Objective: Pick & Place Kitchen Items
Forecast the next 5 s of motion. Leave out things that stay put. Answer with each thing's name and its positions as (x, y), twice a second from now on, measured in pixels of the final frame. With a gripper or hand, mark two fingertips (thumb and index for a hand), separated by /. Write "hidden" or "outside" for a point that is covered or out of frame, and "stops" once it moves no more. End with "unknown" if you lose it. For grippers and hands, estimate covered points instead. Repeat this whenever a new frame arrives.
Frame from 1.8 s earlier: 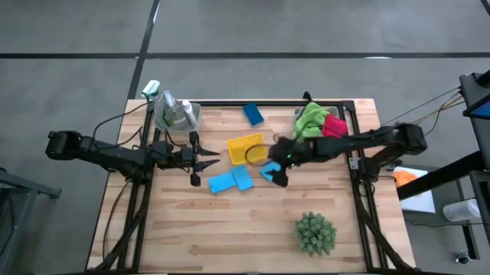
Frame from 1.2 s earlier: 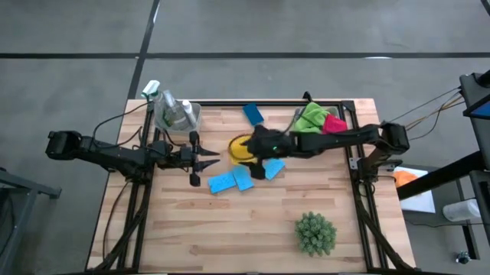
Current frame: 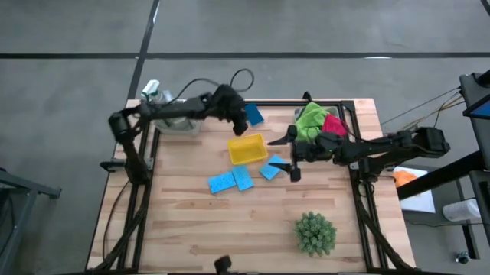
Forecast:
hand on the left: outside outside outside outside outside outside (223, 264)/(227, 247) (222, 265)/(226, 249) (220, 267)/(224, 252) (219, 268)/(221, 255) outside
robot's left gripper: (247, 116)/(249, 119) (248, 105)/(253, 112) (244, 102)/(250, 109) (242, 109)/(246, 114) (242, 113)/(242, 113) (243, 112)/(243, 113) (246, 115)/(246, 117) (244, 107)/(243, 117) (239, 113)/(238, 120) (237, 116)/(237, 117) (254, 115)/(253, 115)

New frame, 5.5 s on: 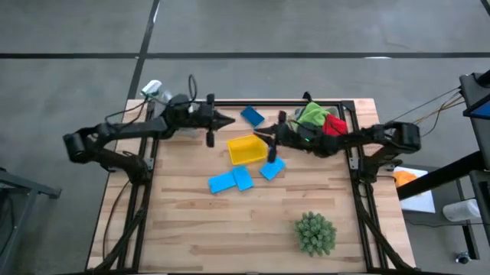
robot's left gripper: (235, 121)/(235, 121) (227, 128)/(227, 128) (227, 132)/(227, 132) stops
robot's right gripper: (254, 133)/(255, 131) (247, 108)/(247, 108) (249, 113)/(249, 113) (251, 115)/(251, 115) (262, 119)/(262, 119) (260, 123)/(260, 123) (256, 119)/(256, 119) (260, 114)/(260, 114) (255, 116)/(255, 116) (229, 110)/(229, 110) (199, 110)/(199, 110)

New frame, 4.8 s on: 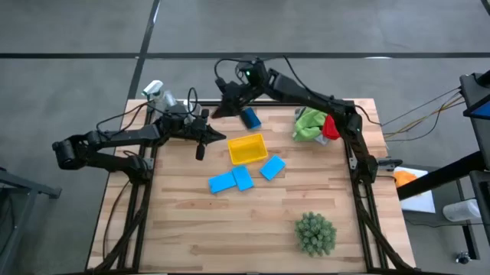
hand on the left: outside outside outside outside (210, 263)/(218, 243) (214, 260)/(223, 242) (218, 258)/(229, 243) (219, 260)/(228, 246) (218, 262)/(228, 248) (221, 259)/(233, 241) (222, 257)/(233, 240)
robot's left gripper: (226, 138)/(226, 138) (227, 135)/(227, 136) (240, 126)/(241, 136) (242, 113)/(242, 126) (237, 106)/(236, 117) (240, 108)/(238, 114) (243, 114)/(241, 118) (239, 114)/(239, 114) (243, 108)/(243, 108) (246, 109)/(242, 115) (245, 111)/(241, 117)
robot's right gripper: (215, 117)/(215, 117) (214, 125)/(214, 125) (268, 139)/(268, 139) (285, 153)/(285, 139) (282, 161)/(281, 144) (281, 162)/(280, 145) stops

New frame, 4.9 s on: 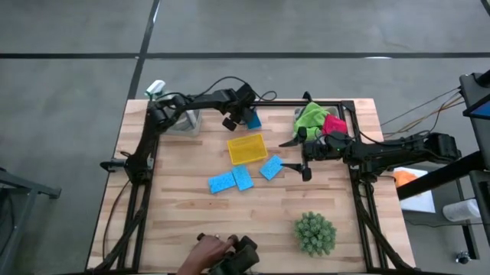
dark blue sponge: (251, 118) (248, 118) (244, 119) (244, 119) (242, 114) (243, 133) (243, 146) stops
hand on the left: (223, 256)/(234, 239) (220, 259)/(229, 246) (219, 262)/(227, 249) (219, 265)/(226, 251) (214, 273)/(220, 259) outside outside outside outside outside outside
robot's left gripper: (246, 110)/(241, 116) (241, 115)/(241, 116) (240, 109)/(240, 109) (240, 109)/(240, 109) (238, 102)/(238, 102) (243, 123)/(243, 123) (244, 133)/(244, 133) (242, 137)/(242, 138) (245, 132)/(239, 140) (250, 123)/(244, 133) (253, 122)/(252, 134)

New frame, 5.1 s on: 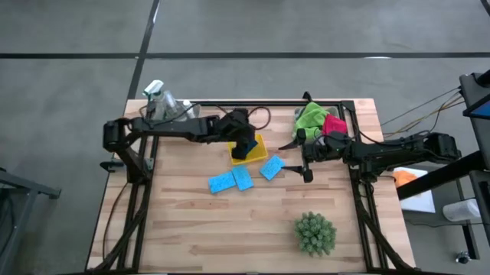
light blue sponge: (222, 182) (222, 182) (222, 182) (222, 181) (219, 181) (225, 168) (237, 149) (243, 144) stops
robot's left gripper: (255, 127)/(254, 139) (235, 156)/(236, 168) (222, 171)/(223, 183) (217, 171)/(219, 181) (216, 177)/(216, 178) (219, 169)/(219, 169) (235, 136)/(235, 136) (241, 140)/(241, 140) (239, 138)/(241, 148) (242, 137)/(243, 150) (240, 175)/(234, 187)

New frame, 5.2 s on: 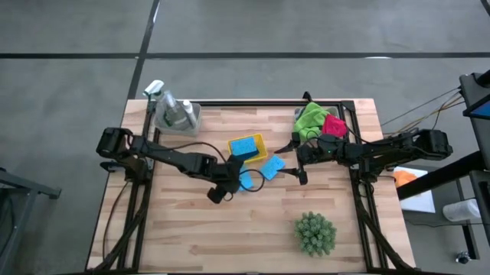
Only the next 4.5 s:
light blue sponge: (242, 177) (242, 177) (241, 174) (243, 180) (243, 162) (243, 156) (243, 150) (243, 145) stops
robot's left gripper: (241, 177)/(234, 187) (240, 179)/(235, 185) (238, 178)/(237, 179) (241, 187)/(241, 187) (240, 160)/(240, 160) (243, 143)/(243, 143) (243, 146)/(243, 146) (241, 145)/(240, 153) (253, 148)/(252, 161) (240, 147)/(240, 158)
robot's right gripper: (276, 170)/(274, 154) (276, 170)/(274, 154) (276, 170)/(274, 154) (277, 170)/(274, 154) (277, 170)/(274, 155) (277, 170)/(274, 154) (276, 170)/(274, 154) (276, 170)/(274, 154) (278, 173)/(275, 158) (274, 178)/(272, 164)

